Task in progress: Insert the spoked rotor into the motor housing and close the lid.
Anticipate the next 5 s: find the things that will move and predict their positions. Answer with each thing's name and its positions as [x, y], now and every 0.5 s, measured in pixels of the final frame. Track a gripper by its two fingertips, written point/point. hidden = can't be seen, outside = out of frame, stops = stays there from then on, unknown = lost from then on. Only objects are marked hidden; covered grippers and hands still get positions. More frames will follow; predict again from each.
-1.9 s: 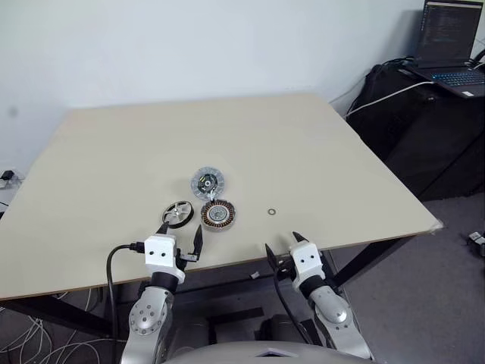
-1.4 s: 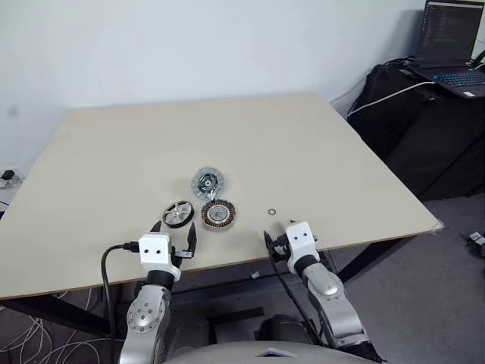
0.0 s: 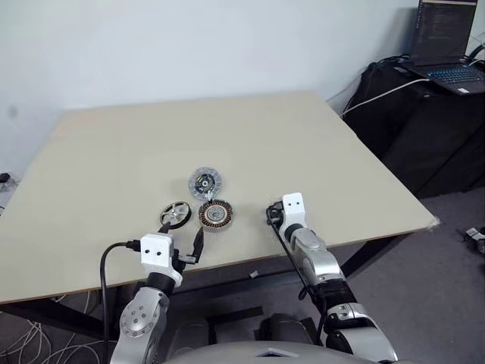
right gripper: [268, 212]/[274, 211] [259, 202]/[263, 201] [221, 214]/[225, 212] [214, 213]/[217, 212] [212, 215]/[216, 213] [212, 215]/[216, 213] [209, 212]/[214, 211] [208, 212]/[212, 210] [208, 212]/[213, 209] [208, 211]/[215, 208] [210, 209]/[216, 206]

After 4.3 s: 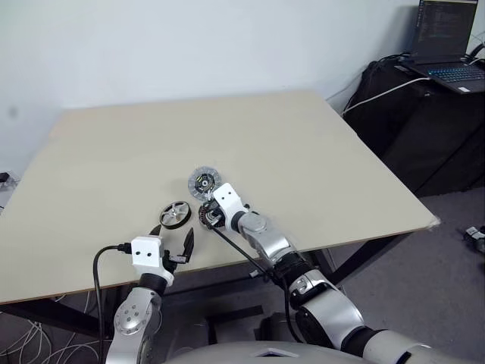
spoked rotor: [177, 215] [177, 215] [177, 215] [177, 215] [177, 214] [178, 213] [180, 212] [179, 213] [192, 210] [215, 202] [218, 205]
left gripper: [161, 224]/[192, 227] [163, 225]/[196, 227] [161, 223]/[190, 223] [175, 218]/[185, 222] [181, 214]/[179, 221] [176, 209]/[174, 219] [176, 208]/[175, 217] [174, 214]/[173, 219] [186, 210]/[185, 216] [208, 203]/[206, 210] [211, 206]/[209, 212]
right gripper: [208, 212]/[214, 209] [210, 210]/[215, 207] [216, 204]/[220, 202] [233, 213]/[237, 211] [243, 218]/[247, 216] stops

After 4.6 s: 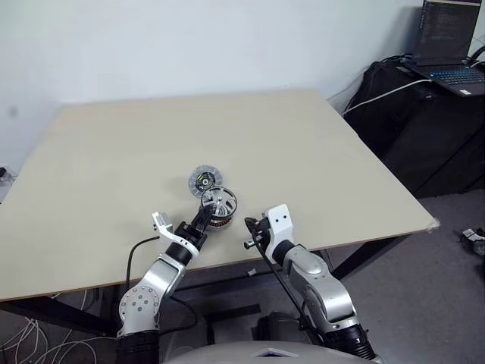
spoked rotor: [219, 203] [217, 205] [215, 207] [215, 206] [217, 209] [218, 211] [217, 214] [213, 216] stops
round gray motor lid: [206, 181] [206, 181] [206, 181] [206, 181] [206, 181] [210, 182] [217, 184] [221, 186] stops
left gripper: [213, 204]/[211, 211] [211, 206]/[209, 212] [208, 208]/[206, 214] [209, 207]/[208, 213] [210, 203]/[210, 215] [209, 200]/[209, 216] [207, 199]/[206, 217] [201, 197]/[198, 218] [184, 213]/[195, 221] [167, 229]/[192, 224] [180, 227]/[193, 226]
right gripper: [244, 218]/[248, 218] [244, 218]/[248, 218] [244, 218]/[248, 218] [244, 218]/[248, 218] [245, 219]/[248, 218] [245, 219]/[248, 218] [244, 219]/[248, 218] [244, 218]/[248, 218] [235, 212]/[239, 210] [226, 205]/[230, 203] [216, 203]/[220, 201]

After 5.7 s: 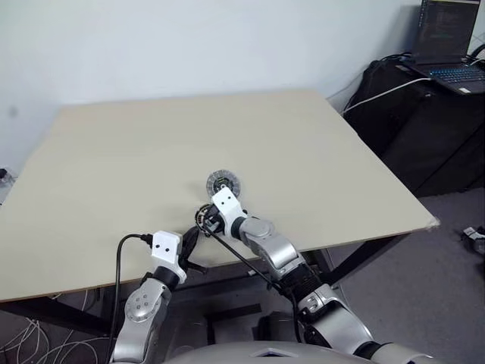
round gray motor lid: [224, 187] [224, 187] [224, 187] [224, 187] [224, 187] [229, 188] [238, 190] [239, 191] [234, 190] stops
left gripper: [195, 227]/[199, 226] [201, 224]/[204, 223] [201, 225]/[204, 226] [197, 228]/[200, 228] [194, 230]/[197, 230] [197, 227]/[200, 227] [201, 222]/[204, 222] [201, 221]/[204, 221] [201, 220]/[204, 221] [189, 219]/[192, 219] [195, 222]/[198, 222]
right gripper: [206, 212]/[210, 210] [211, 219]/[214, 216] [214, 221]/[216, 217] [217, 222]/[219, 218] [221, 223]/[222, 218] [225, 224]/[225, 214] [231, 227]/[230, 208] [238, 231]/[236, 207] [231, 231]/[229, 206] [218, 221]/[218, 215] [216, 221]/[216, 215]

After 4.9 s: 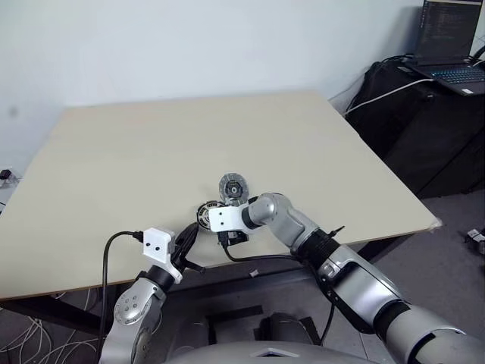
spoked rotor: [213, 215] [213, 215] [214, 216] [214, 217] [221, 217] [231, 217] [239, 218] [236, 222] [231, 221] stops
motor housing with copper coils: [213, 217] [213, 217] [214, 218] [214, 219] [221, 219] [231, 220] [239, 220] [236, 224] [231, 223] stops
round gray motor lid: [233, 190] [233, 190] [233, 190] [233, 190] [241, 191] [255, 195] [267, 198] [267, 205] [263, 207] [260, 213] [262, 214]
right gripper: [216, 221]/[216, 215] [214, 221]/[214, 215] [216, 223]/[215, 213] [218, 225]/[216, 211] [222, 226]/[221, 210] [227, 226]/[229, 210] [230, 227]/[236, 211] [225, 229]/[233, 214] [216, 226]/[225, 212] [196, 222]/[213, 207] [206, 178]/[228, 166]

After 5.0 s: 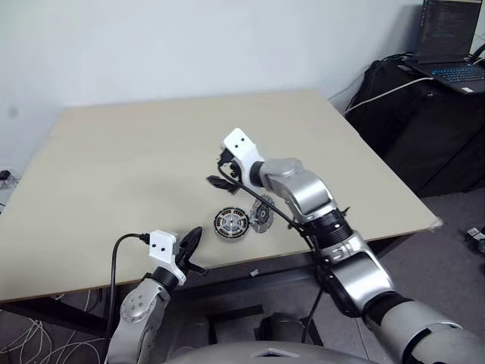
round gray motor lid: [262, 214] [262, 214] [262, 214] [249, 210] [234, 210] [234, 213] [233, 214] [233, 214] [233, 214] [233, 215] [233, 219]
right gripper: [206, 178]/[228, 166] [264, 202]/[281, 180] [284, 230]/[299, 210] [260, 227]/[273, 209] [234, 226]/[249, 208] [232, 223]/[250, 207] [226, 228]/[248, 206] [217, 222]/[241, 203] [220, 218]/[243, 202] [223, 219]/[244, 203] [223, 224]/[243, 207]

